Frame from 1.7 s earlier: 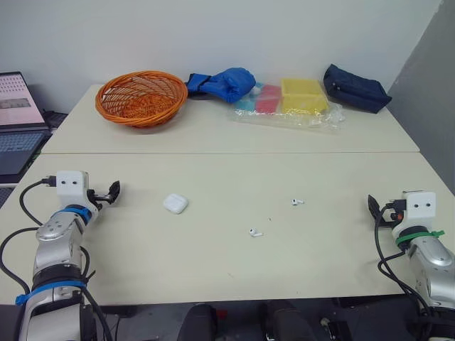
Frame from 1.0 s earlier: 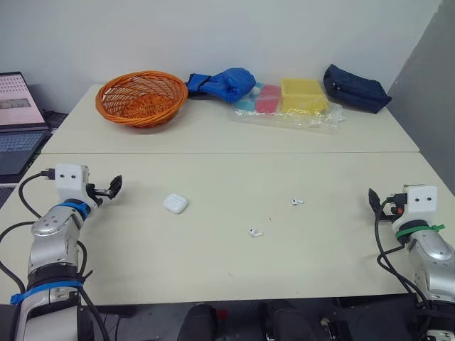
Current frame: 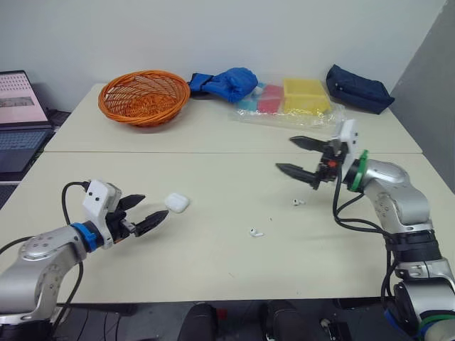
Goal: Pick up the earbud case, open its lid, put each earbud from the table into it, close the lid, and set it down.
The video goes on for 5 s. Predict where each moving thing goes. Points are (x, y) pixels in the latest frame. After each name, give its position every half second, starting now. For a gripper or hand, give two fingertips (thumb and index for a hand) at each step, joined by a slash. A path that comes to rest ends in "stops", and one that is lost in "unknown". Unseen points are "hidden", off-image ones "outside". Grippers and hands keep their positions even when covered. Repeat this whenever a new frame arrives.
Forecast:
white earbud case: (176, 203) (176, 203) (176, 202) (188, 177) (209, 150) (226, 147) (233, 146) (237, 148) stops
left gripper: (145, 196)/(168, 211) (162, 197)/(184, 210) (169, 197)/(189, 208) (183, 168)/(198, 185) (207, 137)/(216, 163) (226, 132)/(231, 161) (233, 130)/(238, 161) (237, 132)/(241, 163) stops
right gripper: (276, 165)/(289, 139) (257, 195)/(261, 162) (251, 205)/(252, 170) (255, 189)/(260, 160) (257, 168)/(265, 146) (248, 156)/(261, 140) (237, 155)/(253, 143) (230, 154)/(244, 145) (228, 154)/(241, 147) stops
human hand: outside outside (39, 141)/(49, 140) (37, 144)/(46, 142) (34, 147)/(42, 143) (33, 146)/(42, 143) (31, 140)/(42, 137) (25, 129)/(39, 125) (22, 126)/(37, 122) outside outside

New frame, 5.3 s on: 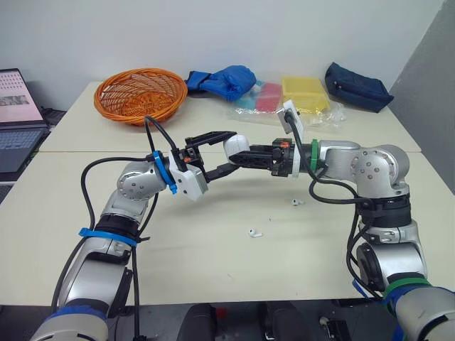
white earbud case: (237, 149) (237, 148) (238, 148) (243, 144) (250, 163) (241, 163) (241, 162) (242, 161) (241, 160) (241, 156) (240, 163)
left gripper: (237, 133)/(240, 166) (237, 132)/(240, 164) (238, 133)/(241, 166) (237, 126)/(242, 167) (237, 126)/(233, 163) (239, 149)/(236, 173) (243, 149)/(240, 170) (239, 152)/(239, 167) (238, 152)/(239, 167) (237, 150)/(240, 163) (236, 160)/(240, 171)
right gripper: (228, 158)/(242, 148) (229, 158)/(242, 148) (231, 158)/(243, 150) (235, 153)/(246, 146) (245, 171)/(253, 159) (238, 171)/(246, 158) (238, 170)/(245, 157) (238, 169)/(246, 156) (238, 171)/(246, 155) (238, 175)/(249, 148) (239, 175)/(251, 145)

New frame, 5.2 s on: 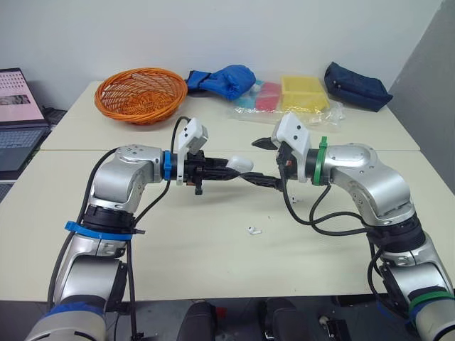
white earbud case: (240, 166) (236, 170) (238, 168) (233, 155) (223, 133) (223, 132) (222, 132) (222, 133) (226, 136) (225, 141) (225, 141)
white earbud: (255, 233) (255, 233) (255, 233) (255, 233) (255, 233) (255, 233) (256, 232) (257, 230) (346, 235) (379, 239) (380, 240)
left gripper: (236, 163)/(240, 174) (234, 167)/(238, 177) (234, 168)/(239, 178) (230, 155)/(235, 164) (221, 136)/(229, 143) (221, 135)/(229, 142) (221, 135)/(229, 142) (220, 136)/(228, 143) (225, 138)/(232, 145) (223, 143)/(230, 151) (223, 143)/(230, 151)
right gripper: (239, 175)/(252, 143) (240, 165)/(255, 136) (249, 160)/(264, 132) (268, 178)/(280, 150) (276, 220)/(281, 191) (261, 235)/(264, 204) (246, 243)/(248, 218) (247, 234)/(247, 227) (338, 241)/(338, 232) (371, 244)/(370, 236) (373, 245)/(372, 237)

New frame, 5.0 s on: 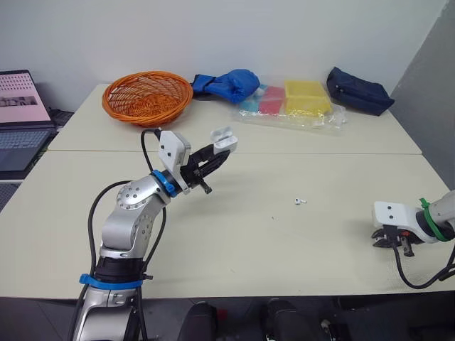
white earbud case: (225, 141) (226, 143) (227, 144) (229, 146) (229, 145) (228, 145) (227, 143) (235, 137) (241, 131) (246, 126) (245, 126)
white earbud: (380, 240) (382, 242) (383, 244) (384, 244) (382, 242) (381, 243) (371, 239) (257, 119) (250, 118) (243, 118) (241, 122)
left gripper: (223, 143)/(230, 151) (225, 145)/(232, 152) (226, 146)/(233, 153) (227, 148)/(235, 155) (227, 148)/(234, 155) (227, 147)/(234, 154) (226, 145)/(233, 153) (233, 140)/(241, 147) (239, 134)/(247, 142) (244, 130)/(252, 137) (244, 130)/(252, 138)
right gripper: (373, 245)/(372, 237) (377, 251)/(376, 236) (382, 258)/(381, 236) (379, 251)/(380, 235) (376, 247)/(377, 239) (375, 247)/(377, 239) (366, 243)/(368, 235) (251, 122)/(259, 117) (243, 120)/(252, 115) (236, 119)/(244, 115) (243, 125)/(252, 117)

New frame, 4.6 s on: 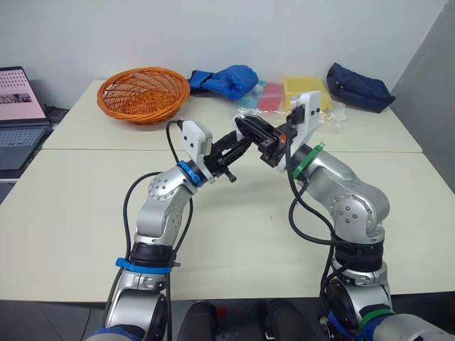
white earbud case: (246, 126) (245, 126) (245, 127) (244, 128) (242, 131) (241, 130) (242, 130) (242, 132) (243, 134) stops
white earbud: (242, 119) (241, 122) (241, 126) (240, 130) (239, 133) (237, 132) (239, 132) (239, 134) (240, 136) stops
white earbud: (297, 202) (297, 202) (297, 202) (297, 202) (297, 202) (297, 202) (296, 202) (328, 215) (361, 228) (394, 241) (395, 243)
left gripper: (245, 130)/(252, 138) (244, 130)/(252, 138) (243, 130)/(251, 138) (242, 131)/(251, 138) (240, 134)/(248, 141) (239, 133)/(247, 141) (240, 134)/(248, 141) (241, 135)/(249, 143) (242, 137)/(250, 145) stops
right gripper: (235, 119)/(243, 115) (245, 126)/(254, 117) (255, 133)/(265, 120) (266, 140)/(277, 122) (288, 189)/(293, 172) (294, 210)/(296, 194) (290, 207)/(292, 198) (323, 220)/(325, 211) (356, 233)/(357, 224) (389, 246)/(390, 237) (390, 247)/(390, 230)

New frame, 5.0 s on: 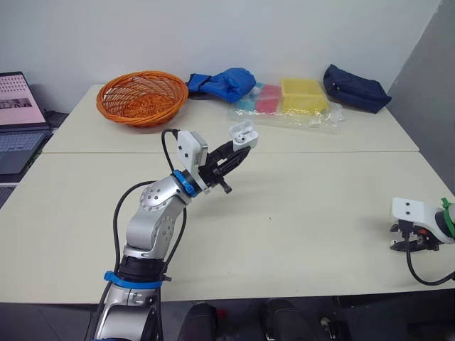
white earbud case: (244, 136) (245, 136) (244, 136) (248, 136) (253, 133) (256, 129) stops
white earbud: (241, 139) (242, 139) (241, 139) (245, 139) (250, 135) (253, 131) stops
white earbud: (395, 243) (395, 242) (395, 242) (335, 180) (291, 119) (273, 109) (265, 117) (265, 115) (265, 120) (262, 126) (263, 128)
left gripper: (243, 139)/(251, 147) (244, 139)/(252, 147) (243, 139)/(251, 147) (246, 139)/(255, 147) (251, 136)/(260, 144) (254, 133)/(263, 141) stops
right gripper: (390, 247)/(390, 230) (390, 249)/(390, 237) (390, 247)/(389, 239) (330, 184)/(334, 176) (283, 121)/(291, 114) (266, 110)/(274, 104) (258, 118)/(265, 111) (258, 116)/(266, 110) (258, 120)/(266, 113) (255, 124)/(269, 114) (266, 119)/(279, 107)

